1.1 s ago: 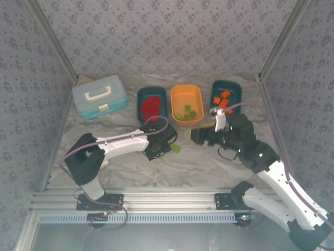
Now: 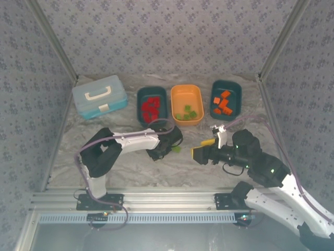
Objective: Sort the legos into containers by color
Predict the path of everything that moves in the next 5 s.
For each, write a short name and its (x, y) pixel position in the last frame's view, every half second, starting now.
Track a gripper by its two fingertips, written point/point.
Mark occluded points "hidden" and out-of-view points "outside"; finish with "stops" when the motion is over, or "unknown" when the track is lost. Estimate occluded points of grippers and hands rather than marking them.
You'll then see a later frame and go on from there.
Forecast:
robot's left gripper: (155, 156)/(160, 153) (161, 131)/(166, 129) (180, 108)/(185, 108) (179, 113)/(185, 112) (178, 112)/(189, 110) (135, 97)/(148, 89) (122, 133)/(134, 125) (120, 143)/(131, 135) (133, 149)/(146, 143) (157, 146)/(171, 145) (160, 144)/(175, 144)
robot's right gripper: (190, 150)/(200, 144) (189, 150)/(199, 144) (190, 149)/(200, 145) (189, 149)/(200, 145) (188, 150)/(199, 146) (159, 147)/(174, 140) (156, 143)/(167, 136) (158, 140)/(164, 136) (185, 115)/(191, 113) (228, 100)/(233, 102) (230, 96)/(235, 98)

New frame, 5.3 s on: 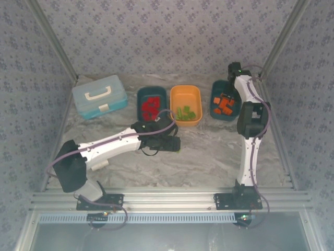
wide green lego brick: (174, 147) (174, 147) hidden hidden hidden hidden hidden (185, 104) stops
robot's left gripper: (161, 146)/(176, 146) (162, 145)/(179, 147) (164, 146)/(181, 152) (166, 147)/(179, 153) (168, 145)/(178, 149) (179, 99)/(190, 100) (177, 100)/(186, 99) (177, 99)/(189, 97) (167, 85)/(184, 81) (105, 115)/(124, 107) (85, 133)/(106, 129)
robot's right gripper: (228, 97)/(236, 101) (221, 83)/(234, 87) (215, 114)/(233, 118) (205, 134)/(218, 133) (204, 135)/(216, 134) (201, 134)/(212, 133) (194, 137)/(205, 137) (191, 136)/(203, 136) (196, 128)/(214, 130) (216, 118)/(237, 122) (227, 119)/(245, 123)

